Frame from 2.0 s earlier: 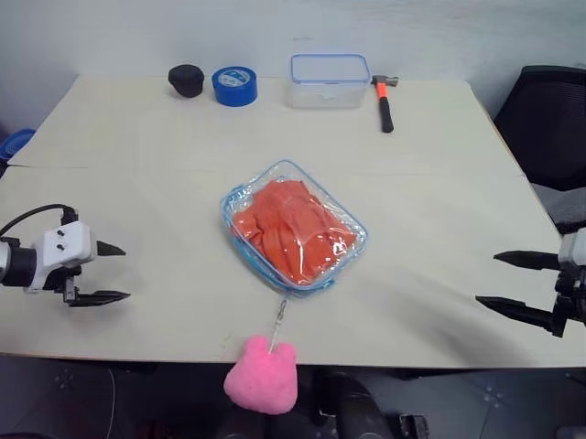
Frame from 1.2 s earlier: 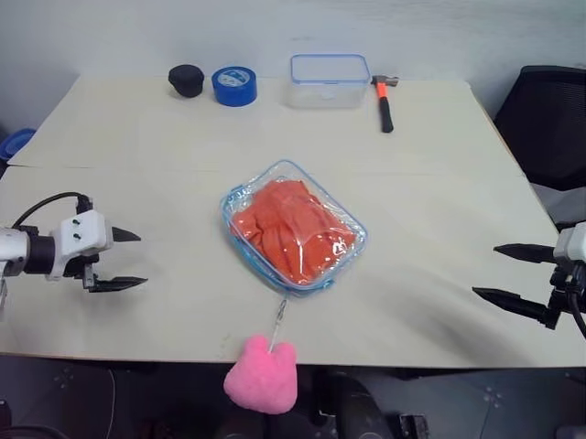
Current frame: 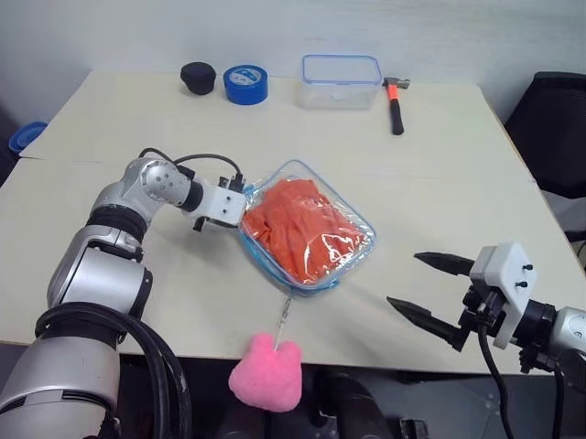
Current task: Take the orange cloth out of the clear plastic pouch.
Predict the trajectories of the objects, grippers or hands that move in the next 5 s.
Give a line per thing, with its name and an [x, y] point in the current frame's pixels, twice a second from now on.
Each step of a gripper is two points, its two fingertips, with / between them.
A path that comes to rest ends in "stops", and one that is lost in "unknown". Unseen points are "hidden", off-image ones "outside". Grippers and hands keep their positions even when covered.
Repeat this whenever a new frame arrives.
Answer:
clear plastic pouch with blue trim: [304, 228] [271, 215] [247, 243] [241, 239] [239, 237] [239, 237] [239, 237] [239, 237] [239, 236] [237, 231] [240, 230]
orange cloth: [302, 229] [268, 216] [245, 242] [243, 238] [243, 237] [243, 237] [243, 237] [243, 237] [242, 236] [239, 232] [243, 231]
pink plush keychain: [266, 375] [263, 355] [270, 348] [265, 350] [262, 350] [261, 351] [261, 351] [254, 347] [234, 326] [233, 310] [237, 316]
left gripper: [257, 212]/[254, 223] [223, 209]/[220, 218] [201, 266]/[198, 273] [186, 262]/[193, 279] [175, 272]/[181, 296] [171, 284]/[174, 310] [172, 291]/[172, 318] [176, 286]/[176, 314] [184, 289]/[184, 317] [219, 295]/[216, 324] [223, 314]/[218, 333]
right gripper: [413, 255]/[385, 297] [400, 249]/[375, 292] [387, 251]/[365, 294] [365, 285]/[356, 335] [336, 307]/[333, 350] [307, 323]/[307, 342] [292, 333]/[294, 343] [286, 329]/[288, 357] [266, 316]/[264, 327] [264, 300]/[262, 323] [308, 269]/[305, 301]

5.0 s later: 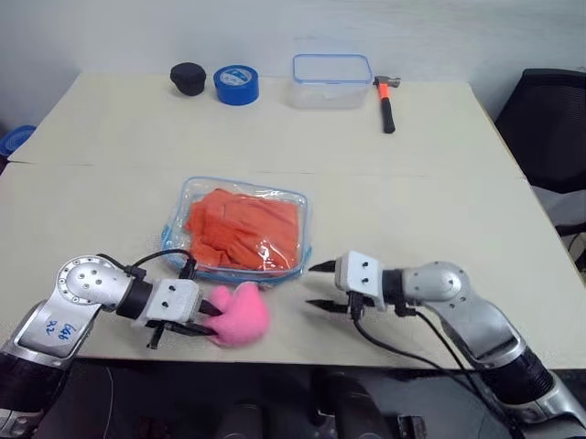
clear plastic pouch with blue trim: [240, 230] [241, 230] [264, 234] [303, 230] [309, 230] [305, 231] [312, 228] [323, 222] [322, 218] [322, 217] [334, 214]
orange cloth: [243, 231] [244, 231] [268, 235] [305, 231] [311, 231] [306, 232] [312, 230] [323, 223] [323, 218] [323, 217] [332, 213]
pink plush keychain: [237, 316] [238, 315] [214, 306] [177, 264] [193, 257] [189, 258] [191, 258] [196, 257] [197, 258] [195, 257] [226, 250]
left gripper: [223, 314]/[218, 333] [221, 313]/[218, 324] [192, 296]/[190, 306] [157, 262]/[159, 272] [168, 216]/[172, 245] [245, 240]/[238, 262] [266, 244]/[264, 252] [273, 234]/[272, 244] [266, 231]/[262, 247] [272, 236]/[270, 241] [290, 213]/[290, 219]
right gripper: [308, 269]/[305, 301] [298, 251]/[298, 272] [329, 257]/[332, 262] [361, 263]/[364, 269] [380, 262]/[371, 310] [376, 273]/[360, 318] [368, 277]/[352, 322] [358, 273]/[342, 319] [358, 267]/[341, 311] [362, 265]/[344, 309] [342, 244]/[336, 261]

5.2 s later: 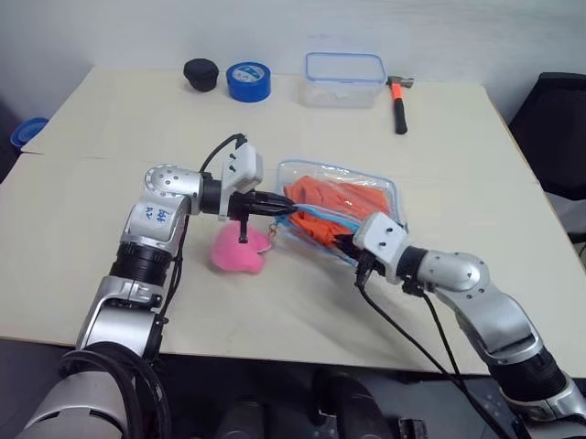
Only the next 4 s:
clear plastic pouch with blue trim: [339, 213] [339, 213] [339, 212] [344, 211] [360, 210] [364, 210] [341, 207] [311, 205] [293, 203]
orange cloth: [335, 212] [334, 212] [333, 212] [333, 229] [335, 258] [342, 295] [366, 320] [400, 264] [423, 231]
pink plush keychain: [239, 248] [237, 248] [235, 249] [240, 246] [251, 243] [262, 245] [270, 252] [269, 272] [267, 286]
left gripper: [298, 204]/[298, 210] [301, 206]/[301, 212] [306, 210]/[306, 215] [308, 206]/[309, 212] [319, 199]/[319, 205] [324, 200]/[324, 205] [295, 201]/[295, 209] [273, 225]/[276, 239] [249, 235]/[255, 262]
right gripper: [334, 236]/[332, 242] [341, 230]/[332, 245] [341, 227]/[332, 243] [340, 247]/[338, 254] [345, 275]/[345, 281] [354, 305]/[356, 309] [386, 324]/[386, 331] [425, 270]/[420, 282] [470, 236]/[443, 262]

